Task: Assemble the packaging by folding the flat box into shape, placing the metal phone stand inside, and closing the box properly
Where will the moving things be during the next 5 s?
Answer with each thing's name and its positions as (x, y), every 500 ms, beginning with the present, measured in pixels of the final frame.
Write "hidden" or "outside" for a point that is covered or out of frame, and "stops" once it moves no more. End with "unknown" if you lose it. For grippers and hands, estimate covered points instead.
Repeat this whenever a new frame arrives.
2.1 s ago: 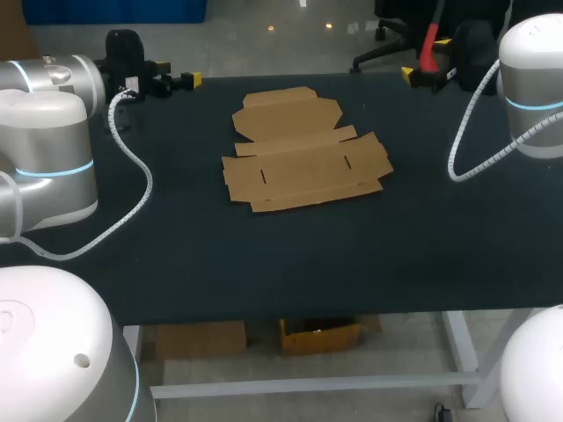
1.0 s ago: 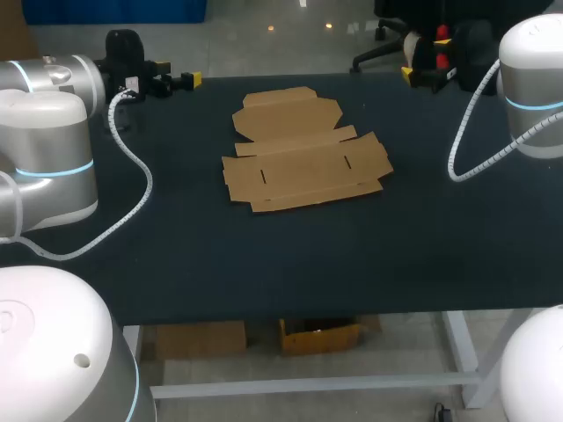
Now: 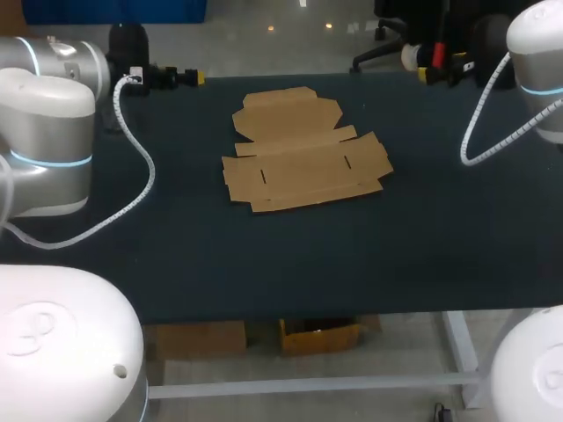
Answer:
robot's left gripper: (181, 74) (187, 88) (191, 110) (191, 110) (194, 122) (200, 139) (207, 145) (209, 148) (209, 148) (206, 144) (202, 144)
robot's right gripper: (443, 66) (450, 82) (450, 102) (450, 101) (448, 115) (439, 129) (427, 139) (411, 146) (402, 148) (393, 149) (385, 152)

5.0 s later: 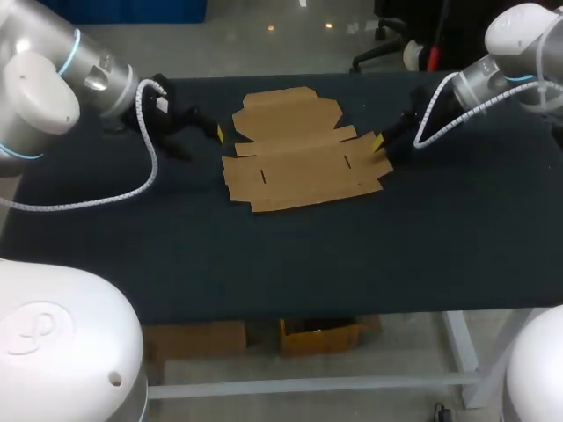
flat brown cardboard box: (303, 155) (303, 155) (303, 155) (306, 162) (309, 169) (311, 178) (311, 189) (313, 198) (315, 206) (316, 210) (316, 211)
robot's left gripper: (202, 144) (199, 148) (200, 151) (200, 149) (200, 153) (202, 156) (200, 159) (202, 164) (202, 168) stops
robot's right gripper: (385, 152) (382, 154) (381, 156) (381, 158) (389, 174) (392, 184) (394, 197) (397, 211) (400, 217) (403, 222) (405, 223)

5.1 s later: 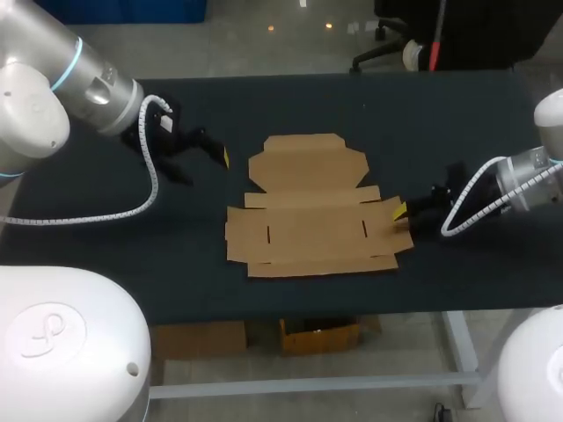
robot's left gripper: (205, 168) (204, 168) (201, 167) (199, 168) (197, 169) (196, 167) (195, 166) (196, 166) (198, 164) (194, 159) (198, 162)
robot's right gripper: (407, 223) (410, 212) (409, 208) (409, 213) (397, 217) (398, 211) (395, 210) (398, 210) (423, 194) (444, 164) (441, 151)

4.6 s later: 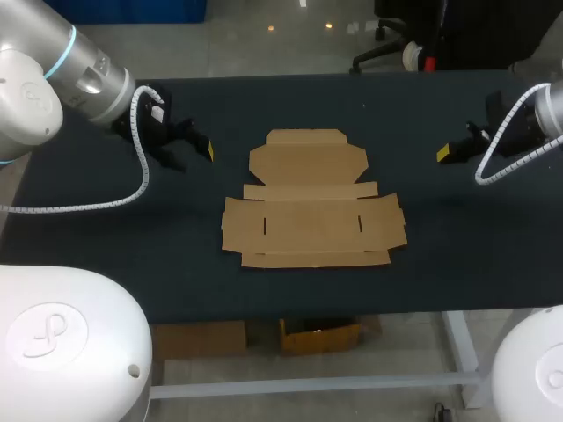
robot's left gripper: (194, 158) (199, 165) (202, 164) (207, 165) (210, 170) (213, 171) (215, 172) (218, 172) (220, 177) (222, 179) (223, 181)
robot's right gripper: (446, 158) (438, 151) (433, 151) (426, 152) (408, 153) (401, 158) (398, 162) (394, 171) (399, 178) (402, 179) (398, 178)

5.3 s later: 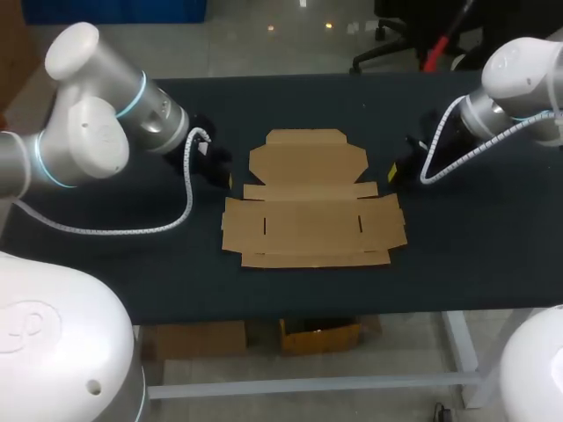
robot's left gripper: (227, 182) (228, 185) (231, 185) (234, 186) (234, 188) (236, 189) (238, 190) (240, 189) (241, 188) (244, 187) (249, 185)
robot's right gripper: (397, 178) (395, 182) (390, 181) (389, 185) (387, 185) (384, 188) (383, 187) (381, 187) stops

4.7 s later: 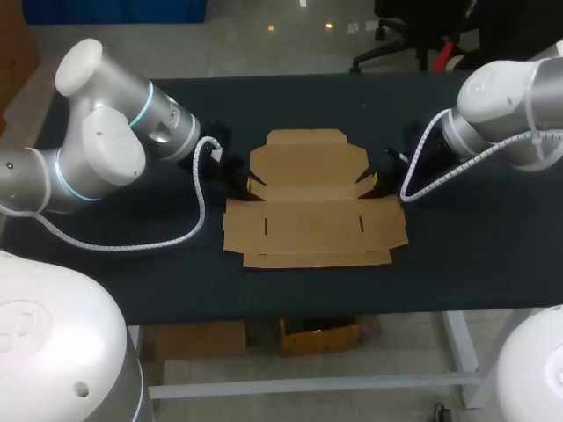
robot's left gripper: (246, 186) (251, 185) (255, 184) (259, 185) (263, 184) (267, 184) (270, 184) stops
robot's right gripper: (378, 186) (377, 188) (373, 183) (370, 181) (365, 181) (360, 180) (357, 183) (354, 186) (352, 189) (351, 190) (359, 183)

